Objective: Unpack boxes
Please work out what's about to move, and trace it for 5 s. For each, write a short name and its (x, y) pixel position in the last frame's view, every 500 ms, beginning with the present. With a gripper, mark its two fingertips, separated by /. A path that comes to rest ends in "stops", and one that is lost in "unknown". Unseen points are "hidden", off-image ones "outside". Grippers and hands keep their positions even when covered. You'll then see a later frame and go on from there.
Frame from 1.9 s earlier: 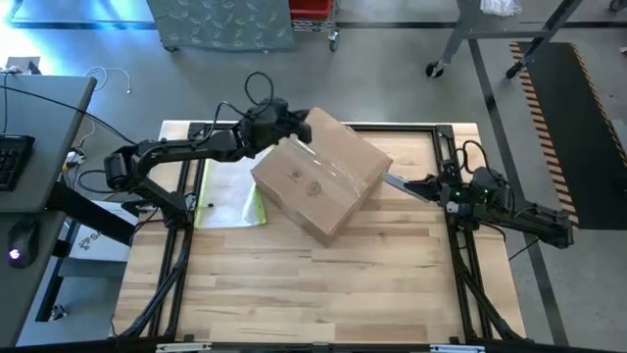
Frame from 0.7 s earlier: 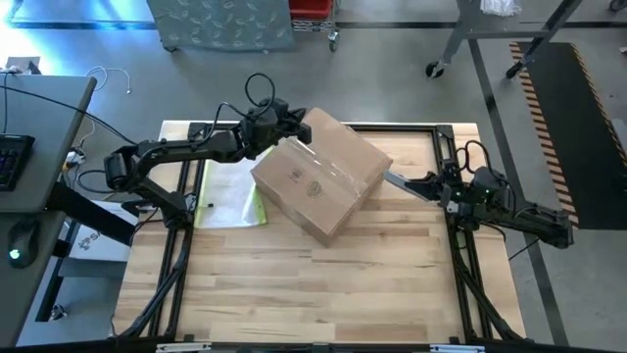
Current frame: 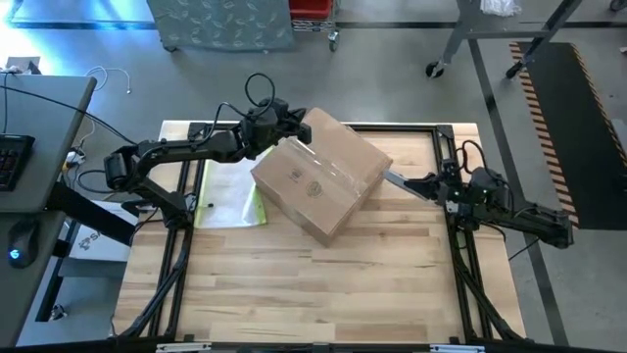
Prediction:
grey box cutter: (406, 186) (406, 183) (405, 182) (409, 180) (403, 194) stops
robot's left gripper: (305, 108)/(305, 108) (308, 107)/(308, 107) (314, 115)/(314, 115) (328, 125)/(328, 125) (349, 146)/(349, 146) (329, 147)/(329, 147) (327, 144)/(327, 144) (323, 138)/(323, 138) stops
robot's right gripper: (403, 182)/(403, 182) (403, 180)/(403, 179) (404, 179)/(403, 179) (407, 176)/(407, 176) (399, 196)/(399, 195) stops

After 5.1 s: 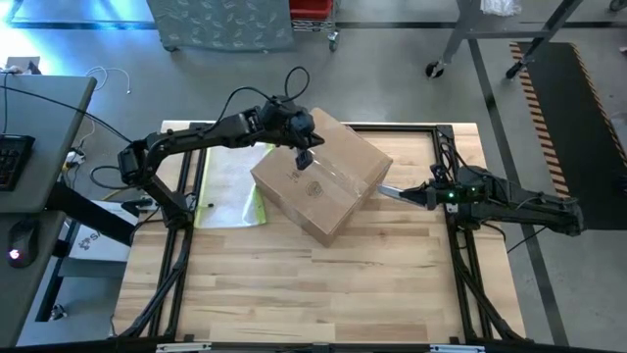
robot's left gripper: (323, 140)/(323, 140) (323, 141)/(323, 141) (323, 147)/(323, 147) (303, 173)/(303, 173) (301, 166)/(301, 166) (312, 167)/(312, 167) (311, 182)/(311, 182) (309, 198)/(309, 198) (306, 204)/(306, 204) stops

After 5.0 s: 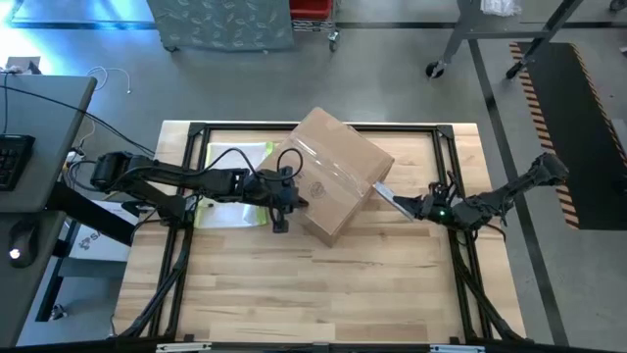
brown cardboard box: (325, 176) (326, 176) (328, 176) (340, 186) stops
grey box cutter: (394, 201) (390, 205) (386, 212) (392, 238) (385, 226) (370, 203) (366, 198) (359, 188) (357, 174) (358, 173) (374, 192)
robot's left gripper: (307, 205)/(307, 205) (308, 204)/(308, 204) (309, 203)/(309, 203) (308, 191)/(308, 191) (333, 190)/(333, 196) (367, 180)/(366, 198) (368, 189)/(368, 196) (362, 170)/(363, 174) (356, 156)/(357, 160) (356, 158)/(357, 161) (330, 153)/(335, 164)
robot's right gripper: (392, 198)/(392, 199) (389, 204)/(389, 205) (385, 213)/(385, 214) (392, 239)/(391, 238) (389, 215)/(387, 212) (368, 200)/(369, 196) (362, 202)/(363, 198) (364, 194)/(369, 181) (349, 182)/(365, 161) (350, 166)/(355, 160) (375, 182)/(379, 174)

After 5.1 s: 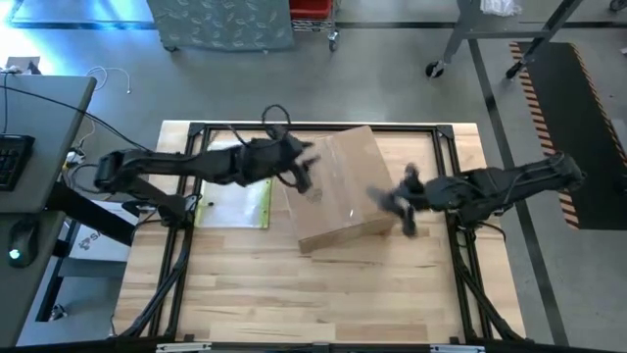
brown cardboard box: (341, 188) (340, 187) (328, 182) (320, 179) (320, 179) (323, 179) (328, 179) stops
grey box cutter: (378, 197) (383, 224) (391, 205) (395, 196) (393, 203) (393, 203) (399, 203) (407, 204) stops
robot's left gripper: (313, 141)/(319, 151) (296, 153)/(298, 155) (276, 173)/(276, 174) (302, 177)/(302, 177) (300, 205)/(300, 205) (308, 217)/(308, 218) (312, 211)/(312, 211) (310, 223)/(310, 223) (317, 225)/(317, 225) stops
robot's right gripper: (378, 208)/(378, 200) (376, 227)/(377, 220) (372, 183)/(375, 176) (393, 216)/(396, 210) (390, 208)/(394, 202) (390, 209)/(394, 204) (401, 210)/(405, 204) stops

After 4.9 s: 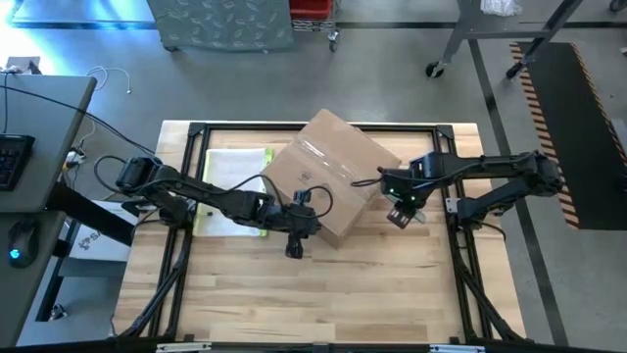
brown cardboard box: (331, 178) (330, 177) (330, 177) (330, 177) (330, 178) (328, 179) (332, 176) (339, 173) (342, 173) stops
grey box cutter: (404, 207) (405, 206) (401, 205) (399, 205) (397, 205) (396, 206) (398, 204) (398, 195) (381, 198) (358, 212) (355, 209)
robot's left gripper: (321, 226)/(321, 227) (321, 227)/(321, 227) (321, 227)/(321, 227) (321, 226)/(321, 226) (323, 224)/(323, 224) (326, 222)/(326, 223) (325, 220)/(325, 221) (321, 209)/(321, 209) (324, 202)/(324, 202) (349, 200)/(349, 215) (358, 199)/(358, 213)
robot's right gripper: (402, 213)/(406, 208) (403, 213)/(407, 207) (399, 211)/(403, 206) (398, 212)/(401, 206) (395, 214)/(398, 208) (393, 216)/(396, 210) (395, 218)/(397, 212) (404, 203)/(406, 196) (381, 203)/(381, 195) (350, 218)/(350, 210) (349, 214)/(349, 206)

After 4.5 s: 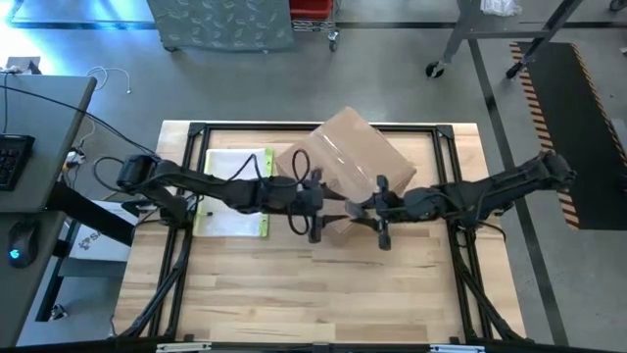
brown cardboard box: (344, 175) (344, 175) (344, 175) (344, 175) (344, 175) (344, 175) (339, 177) (330, 182) stops
grey box cutter: (358, 212) (355, 209) (353, 206) (353, 202) (360, 190) (367, 178) (370, 172) (372, 169) (370, 161) (383, 162) (384, 169)
robot's left gripper: (349, 200)/(349, 215) (358, 199)/(358, 213) (358, 201)/(358, 210) (350, 195)/(350, 204) (349, 192)/(349, 200) (348, 190)/(349, 200) (321, 152)/(325, 160) (295, 179)/(296, 180) (306, 170)/(306, 171) (350, 173)/(351, 182) (359, 169)/(360, 186)
robot's right gripper: (350, 218)/(350, 210) (349, 214)/(349, 206) (353, 215)/(354, 201) (357, 214)/(360, 199) (351, 208)/(354, 193) (352, 202)/(354, 194) (379, 183)/(383, 177) (370, 176)/(374, 172) (369, 169)/(371, 163) (382, 174)/(384, 167) (383, 178)/(385, 171)

